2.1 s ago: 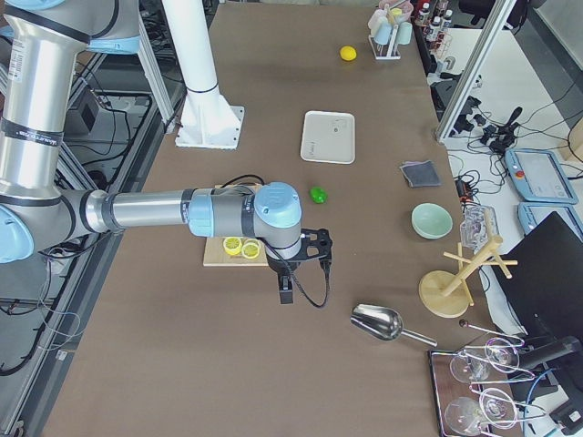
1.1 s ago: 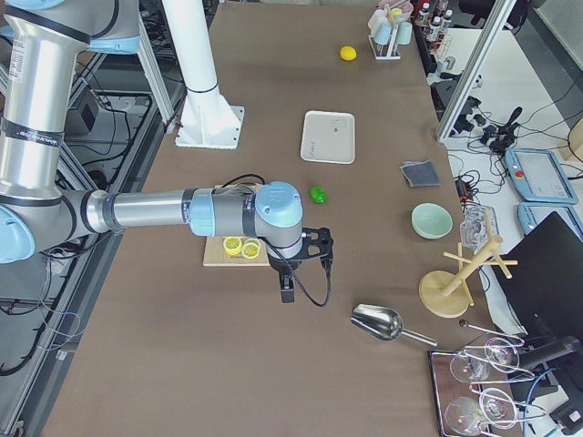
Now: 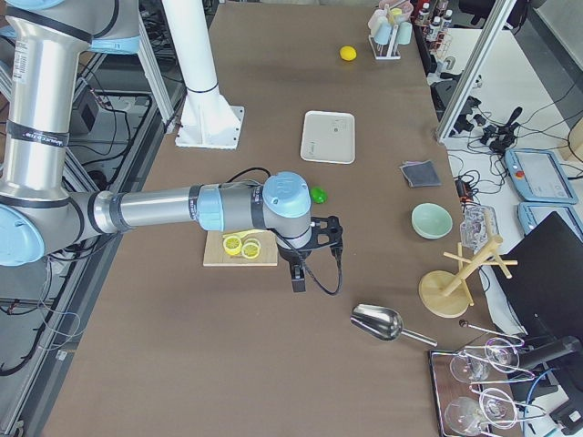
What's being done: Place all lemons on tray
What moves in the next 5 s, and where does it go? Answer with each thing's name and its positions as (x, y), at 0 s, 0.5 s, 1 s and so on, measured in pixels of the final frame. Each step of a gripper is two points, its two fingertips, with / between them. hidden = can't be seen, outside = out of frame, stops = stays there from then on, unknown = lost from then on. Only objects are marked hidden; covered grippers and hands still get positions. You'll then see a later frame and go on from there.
yellow lemon: (348, 54) (348, 54) (348, 54) (348, 54) (348, 54) (348, 54) (348, 54) (348, 54) (348, 54) (351, 47) (354, 42)
left gripper: (300, 291)/(298, 280) (303, 286)/(301, 275) (305, 281)/(304, 270) (311, 267)/(310, 256) (318, 251)/(317, 240) (323, 237)/(322, 226) (324, 229)/(324, 219) (322, 223)/(322, 213) (320, 218)/(320, 208) (318, 214)/(318, 204) (316, 211)/(317, 202)

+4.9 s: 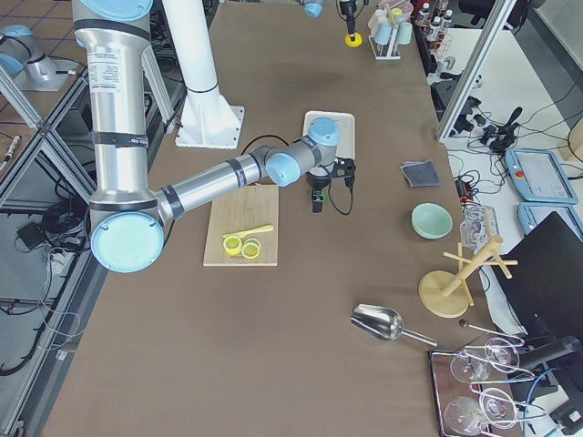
yellow lemon: (353, 40) (356, 46) (359, 52) (357, 63) (350, 79) (346, 86) (342, 91) (338, 96) hidden hidden hidden
green lemon: (318, 195) (318, 195) (318, 195) (318, 196) (318, 197) (320, 196) (323, 193) (326, 190) (327, 160) (328, 141) (327, 142)
left gripper: (317, 212)/(317, 203) (314, 207)/(318, 199) (310, 202)/(320, 195) (308, 200)/(321, 194) (307, 203)/(321, 196) (311, 200)/(324, 194) (315, 197)/(328, 192) (319, 192)/(331, 188) (321, 163)/(332, 157) (322, 145)/(332, 139) (322, 145)/(332, 139)
right gripper: (353, 41)/(353, 36) (356, 47)/(356, 41) (360, 53)/(359, 47) (358, 64)/(357, 58) (352, 80)/(350, 75) (347, 87)/(345, 81) (343, 92)/(341, 86) (339, 98)/(337, 92) (334, 112)/(333, 105) (333, 117)/(332, 111) (338, 108)/(337, 102)

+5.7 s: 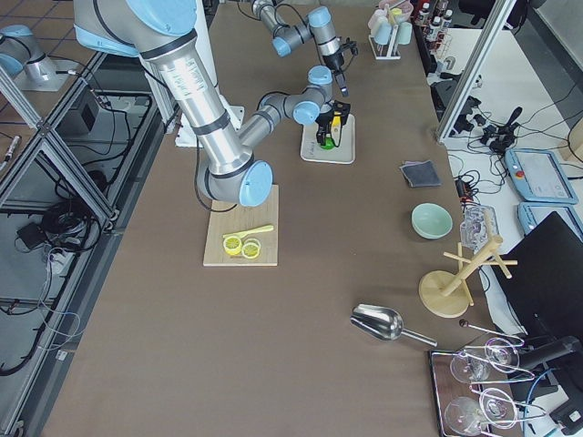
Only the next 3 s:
left gripper: (322, 145)/(331, 139) (337, 158)/(345, 152) (352, 171)/(360, 166) (363, 193)/(369, 188) (353, 243)/(360, 238) (329, 273)/(332, 265) (306, 303)/(305, 293)
right gripper: (345, 96)/(343, 91) (345, 77)/(344, 72) (345, 58)/(344, 53) (345, 43)/(344, 38) outside outside outside

